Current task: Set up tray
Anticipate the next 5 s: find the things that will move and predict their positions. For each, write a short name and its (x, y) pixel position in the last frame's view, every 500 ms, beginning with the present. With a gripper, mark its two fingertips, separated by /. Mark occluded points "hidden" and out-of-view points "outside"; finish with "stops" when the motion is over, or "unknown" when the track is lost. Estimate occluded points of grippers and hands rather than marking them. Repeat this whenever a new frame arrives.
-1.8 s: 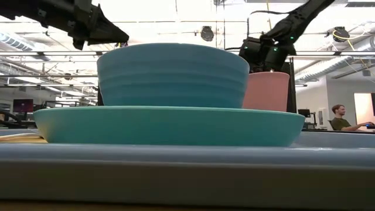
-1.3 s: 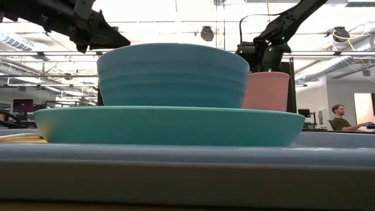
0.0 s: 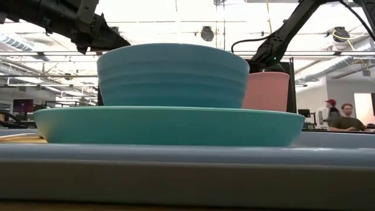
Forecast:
robot's left gripper: (130, 46)/(131, 45) (130, 46)/(131, 45) (130, 46)/(131, 45) (131, 45)/(132, 43) (131, 42)/(131, 38) (131, 40)/(131, 36) (136, 44)/(135, 33) (141, 50)/(141, 35) (150, 44)/(148, 27) (162, 49)/(161, 32) (162, 55)/(162, 39)
robot's right gripper: (256, 137)/(254, 137) (256, 135)/(256, 135) (240, 113)/(240, 113) (222, 100)/(222, 100) (202, 71)/(202, 71) (191, 55)/(191, 55) (191, 56)/(191, 56) (189, 65)/(189, 65) (186, 65)/(186, 65) (186, 65)/(186, 65) (189, 69)/(189, 69)

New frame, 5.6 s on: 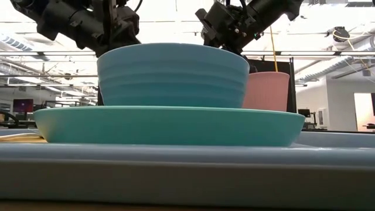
spoon with orange handle: hidden hidden hidden hidden hidden hidden (170, 50) (147, 32) (113, 20) (93, 25) (83, 28)
robot's left gripper: (158, 60)/(159, 57) (158, 65)/(158, 65) (157, 66)/(158, 66) (155, 72)/(155, 72) (153, 71)/(154, 71) (157, 64)/(157, 64) (147, 69)/(147, 68) (118, 40)/(118, 40) (79, 33)/(79, 33) (50, 36)/(50, 36) (32, 39)/(32, 38)
robot's right gripper: (190, 70)/(190, 70) (188, 66)/(186, 63) (193, 64)/(191, 58) (198, 62)/(196, 56) (197, 61)/(195, 53) (191, 54)/(188, 46) (200, 43)/(199, 35) (211, 36)/(212, 28) (208, 34)/(209, 27) (203, 28)/(206, 22) (193, 26)/(195, 23)

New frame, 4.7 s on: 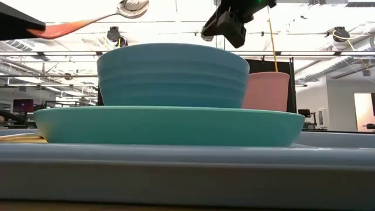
spoon with orange handle: (88, 21) (79, 33) (76, 32) (77, 33) (79, 33) (82, 34) (83, 35) (81, 35) (82, 36) (77, 23) (59, 26)
robot's left gripper: (44, 27)/(44, 27) (28, 46)/(28, 45) (26, 46)/(26, 46) (27, 47)/(27, 46) (27, 47)/(27, 47) (34, 50)/(33, 49) (31, 49)/(31, 49) (31, 49)/(31, 48) (32, 50)/(32, 48) (1, 17)/outside outside
robot's right gripper: (203, 33)/(206, 27) (189, 1)/(189, 2) outside/(190, 2) outside/(171, 8) outside/(159, 10) outside/(152, 12) (139, 2)/(138, 17) (138, 1)/(137, 12) (138, 8)/(138, 8) (137, 8)/(137, 9) (129, 1)/(129, 1)

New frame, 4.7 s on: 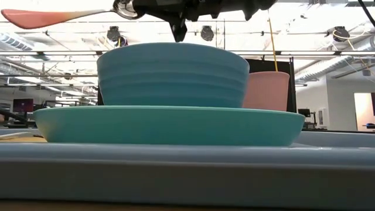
spoon with orange handle: (73, 14) (50, 33) (45, 49) (39, 64) (34, 79) (40, 97) (40, 95) (32, 94) (27, 88) (25, 96) (26, 109)
robot's right gripper: (134, 2)/(134, 2) (113, 15)/(113, 15) (84, 30)/(84, 30) (88, 47)/(88, 47) (92, 54)/(92, 54) (91, 70)/(91, 70) (91, 69)/(91, 69) (87, 66)/(87, 66) (81, 57)/(81, 57) (80, 76)/(80, 76) (82, 81)/(82, 81)

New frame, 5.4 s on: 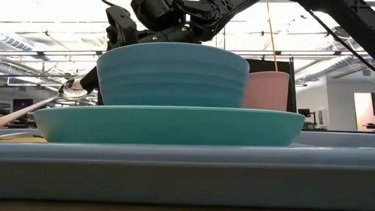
spoon with orange handle: (27, 109) (27, 109) (27, 110) (30, 114) (34, 121) (36, 135) stops
robot's right gripper: (82, 81)/(82, 81) (82, 81)/(82, 81) (82, 81)/(82, 81) (83, 85)/(84, 86) (81, 80)/(85, 88) (83, 81)/(87, 88) (101, 89)/(104, 96) (110, 102)/(114, 108) (106, 103)/(111, 112) (103, 100)/(108, 108) (96, 105)/(101, 113)

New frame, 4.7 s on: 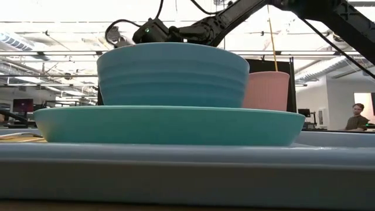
robot's left gripper: outside outside outside outside (94, 32)/(94, 32) (104, 85)/(104, 85) (110, 94)/(110, 94) (113, 106)/(113, 106) (111, 124)/(111, 124) (109, 130)/(109, 130) (106, 133)/(106, 133)
robot's right gripper: (99, 109)/(105, 117) (94, 97)/(98, 105) (98, 19)/(98, 19) outside outside outside outside stops

